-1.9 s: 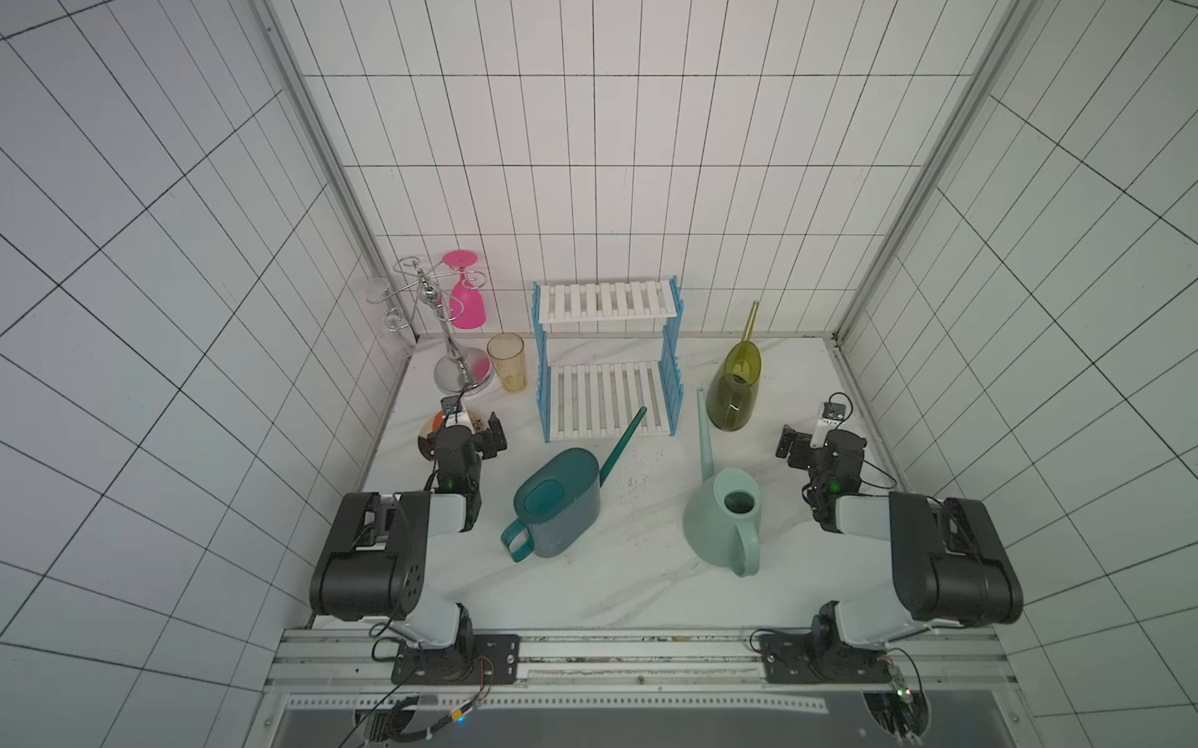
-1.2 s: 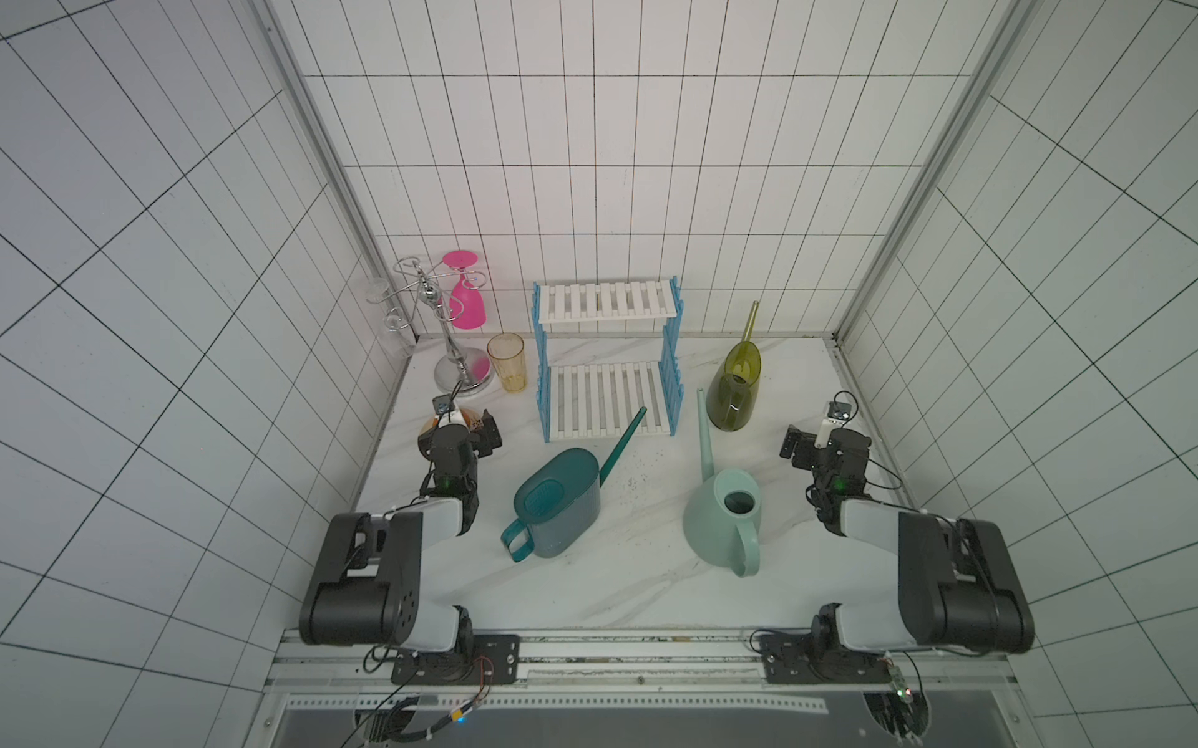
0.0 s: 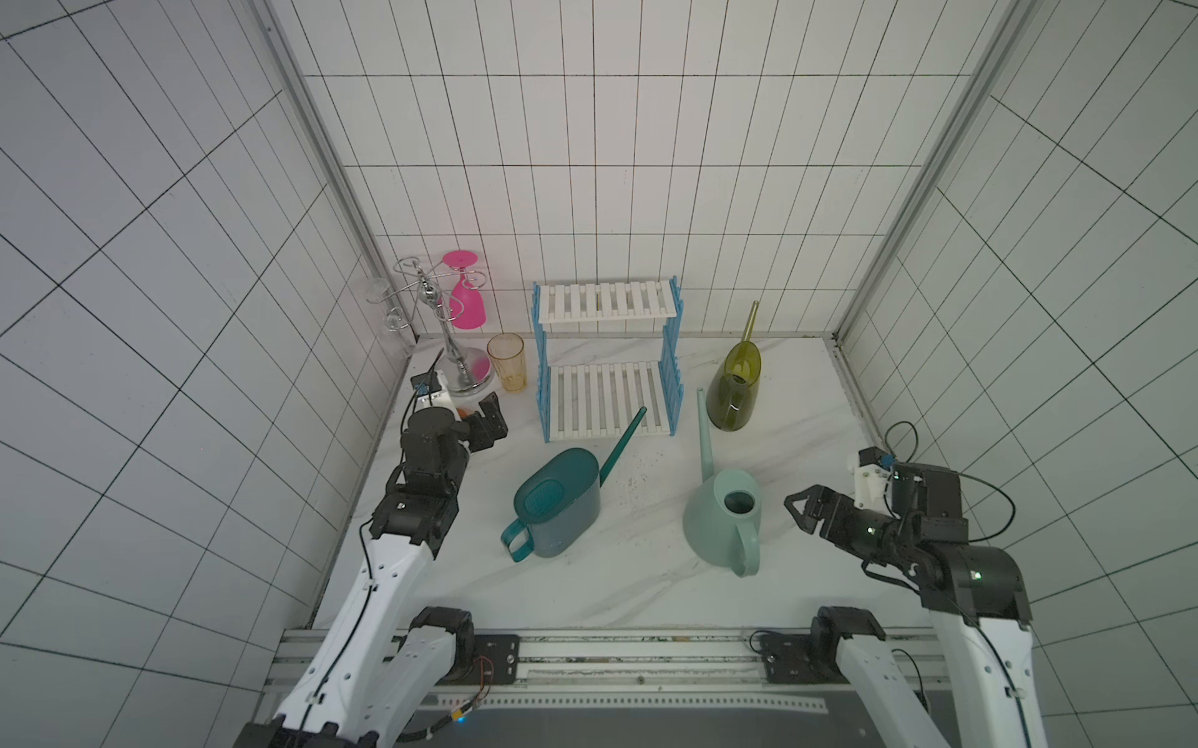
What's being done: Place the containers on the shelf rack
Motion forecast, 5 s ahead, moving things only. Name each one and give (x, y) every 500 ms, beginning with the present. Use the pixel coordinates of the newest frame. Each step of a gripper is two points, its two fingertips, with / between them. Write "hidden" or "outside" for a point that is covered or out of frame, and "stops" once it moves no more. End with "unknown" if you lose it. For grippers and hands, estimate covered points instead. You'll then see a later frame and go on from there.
mint green watering can: (723, 511) (723, 511) (723, 511) (725, 506) (734, 506) (738, 498) (723, 480) (696, 463) (679, 452) (658, 438) (652, 416)
robot's left gripper: (445, 411)/(494, 396) (443, 413)/(492, 398) (445, 421)/(494, 405) (444, 423)/(493, 408) (444, 426)/(493, 409) (447, 429)/(495, 412) (452, 429)/(499, 414) (456, 429)/(503, 412) stops
robot's right gripper: (784, 501)/(822, 520) (761, 541)/(807, 546) (715, 535)/(768, 530) (730, 541)/(752, 540) (744, 545)/(758, 545) (757, 539)/(772, 538) (748, 515)/(763, 512) (706, 502)/(720, 498) (689, 486)/(703, 483) (665, 470)/(678, 467) (661, 441)/(674, 439)

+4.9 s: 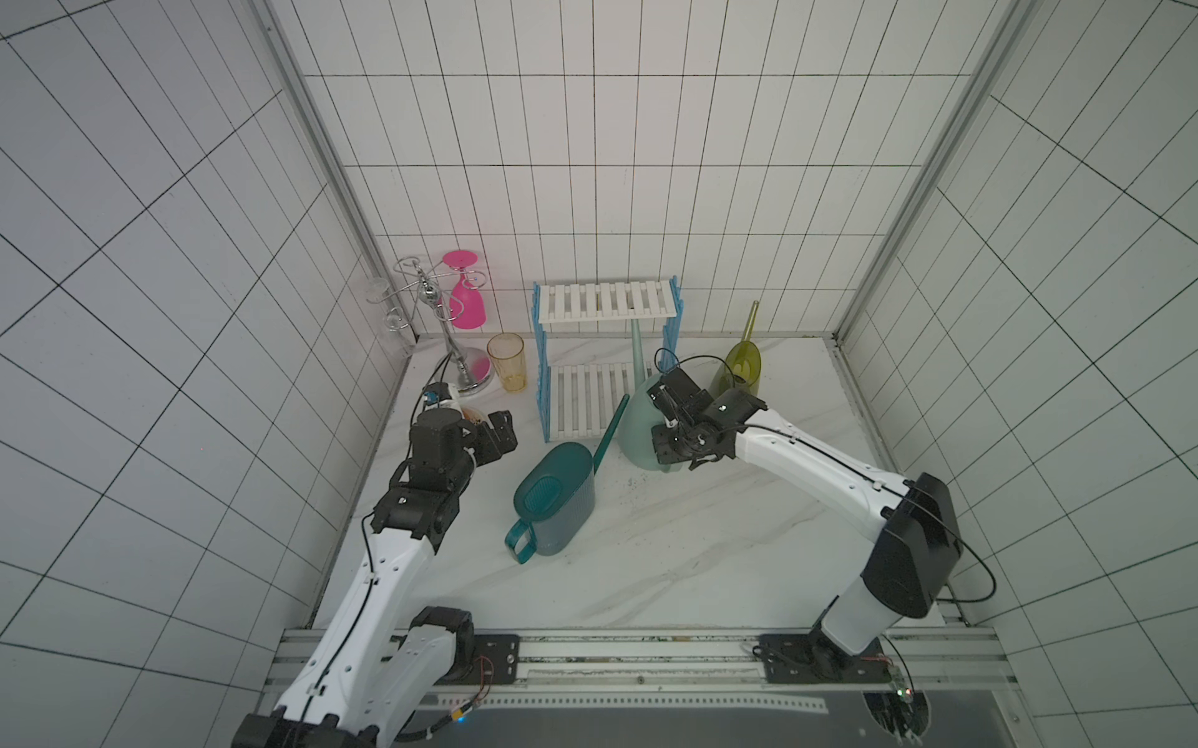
mint green watering can: (653, 421) (649, 404) (644, 394) stops
robot's left gripper: (463, 432)/(508, 415) (465, 432)/(510, 416) (466, 432)/(511, 416) (467, 432)/(512, 416) (469, 433)/(513, 417) (470, 434)/(515, 418) (469, 458)/(514, 439) (484, 486)/(528, 473) (494, 534)/(538, 522) (517, 537)/(563, 529) (528, 525)/(578, 527)
robot's right gripper: (662, 448)/(675, 446) (654, 428)/(666, 425) (650, 417)/(662, 415) (648, 411)/(660, 408) (646, 409)/(658, 407) (636, 407)/(661, 404) (644, 415)/(681, 410) (665, 417)/(716, 413) (679, 422)/(731, 420) (682, 431)/(733, 429) (693, 429)/(745, 429)

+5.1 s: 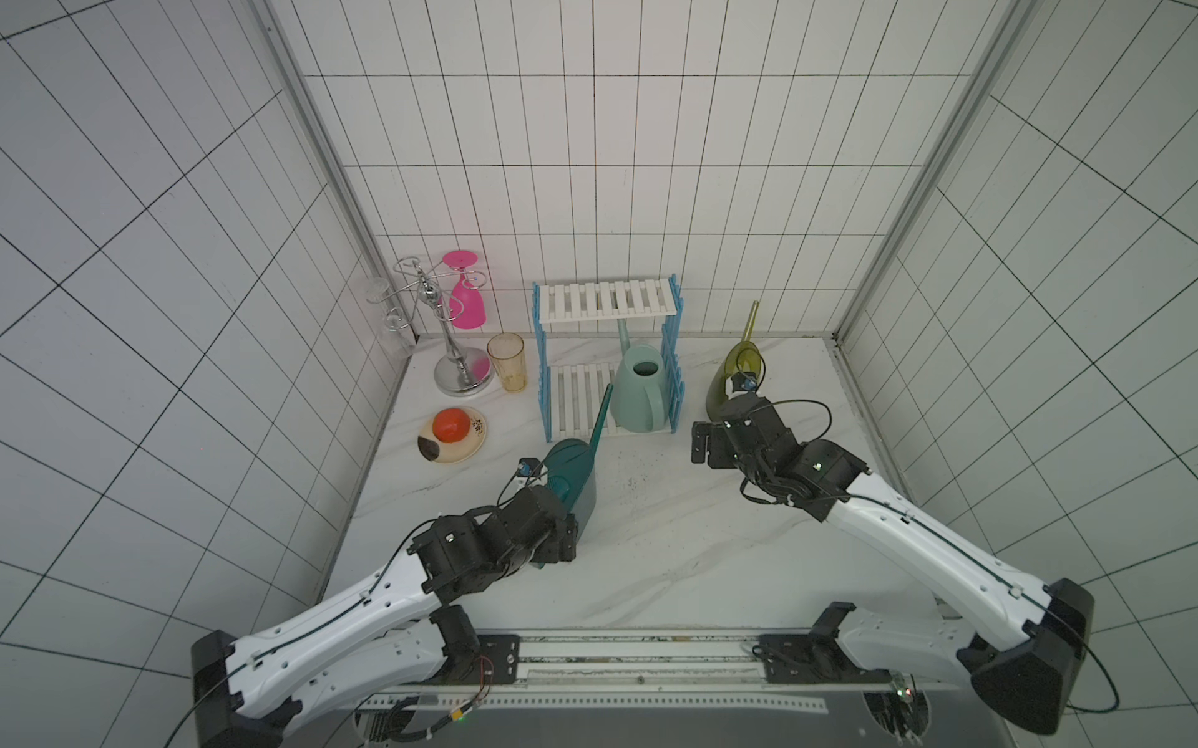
dark teal watering can: (567, 488) (569, 486) (558, 481) (562, 488) (565, 481) (569, 464) (569, 441) (572, 421) (574, 403) (577, 388) (573, 379)
robot's left gripper: (528, 525)/(576, 527) (537, 527)/(571, 530) (550, 532)/(562, 533) (550, 537)/(562, 538) (550, 531)/(562, 533) (557, 519)/(569, 521) (559, 480)/(572, 481) (563, 461)/(575, 463) (565, 440)/(577, 441) (574, 422)/(585, 423) (569, 406)/(580, 405)

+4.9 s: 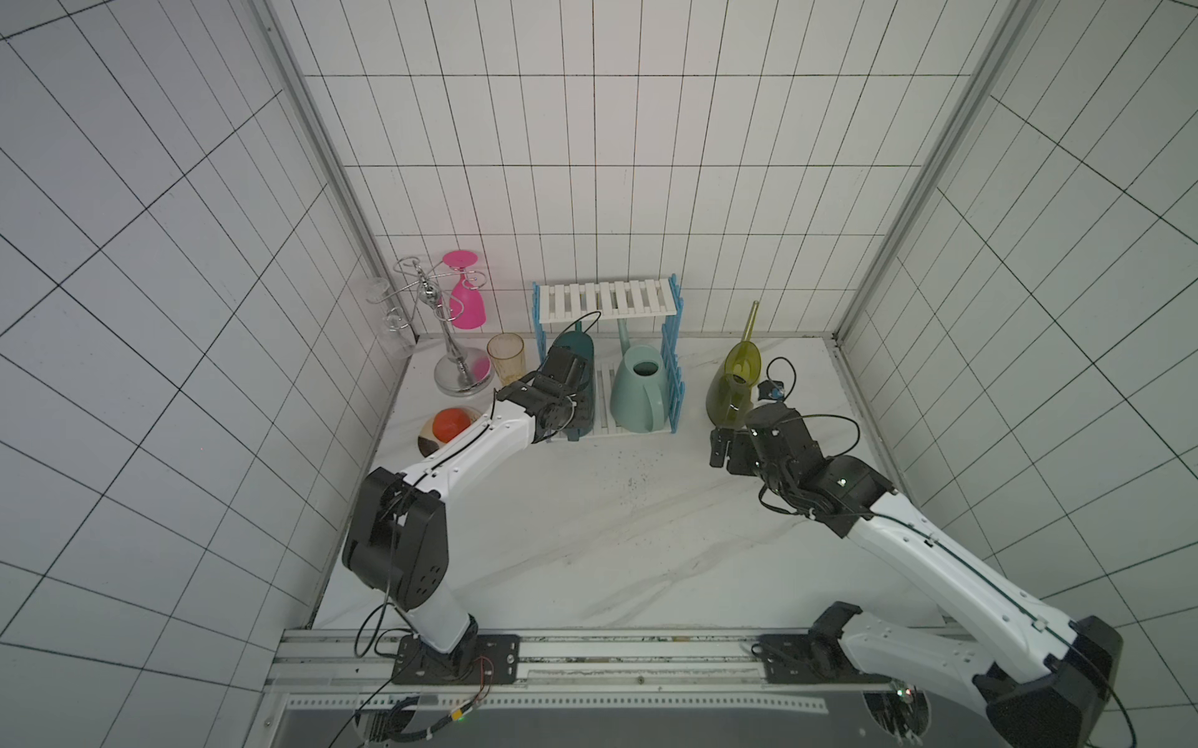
translucent olive watering can: (736, 381) (736, 381) (736, 381) (736, 381) (736, 381) (736, 381) (736, 381) (736, 381) (736, 385) (746, 387) (762, 384)
robot's left gripper: (569, 409)/(580, 409) (573, 400)/(583, 399) (570, 399)/(589, 399) (559, 400)/(591, 400) (529, 402)/(578, 401) (513, 408)/(563, 408) stops
robot's right gripper: (713, 435)/(765, 440) (713, 436)/(765, 441) (716, 436)/(768, 442) (719, 440)/(770, 446) (730, 439)/(781, 448) (721, 408)/(768, 417) (717, 400)/(759, 410) (726, 405)/(745, 409) (731, 409)/(744, 412) (745, 419)/(758, 422) (759, 415)/(773, 419)

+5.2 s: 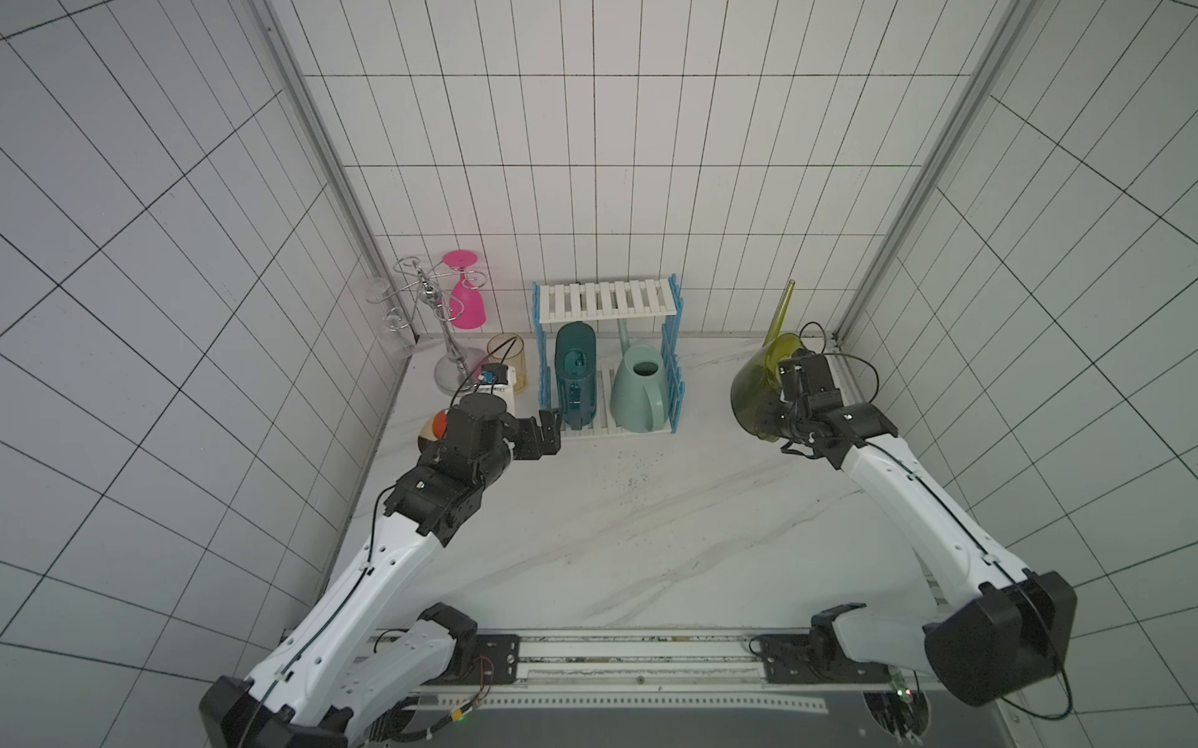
translucent olive watering can: (769, 380) (766, 357) (721, 301) (667, 267) (654, 267) (646, 262) stops
robot's left gripper: (510, 414)/(559, 412) (508, 417)/(558, 414) (508, 420)/(556, 416) (510, 422)/(557, 417) (509, 422)/(557, 418) (510, 422)/(557, 418) (511, 423)/(559, 419) (509, 423)/(556, 418) (487, 418)/(537, 411) (453, 443)/(503, 437) (453, 432)/(498, 425)
robot's right gripper: (764, 412)/(778, 415) (762, 395)/(777, 398) (724, 345)/(740, 346) (672, 305)/(687, 304) (661, 302)/(674, 302) (658, 297)/(671, 297) (651, 284)/(673, 285) (650, 284)/(677, 284) (741, 322)/(798, 323) (829, 422)/(886, 444) (818, 456)/(866, 476)

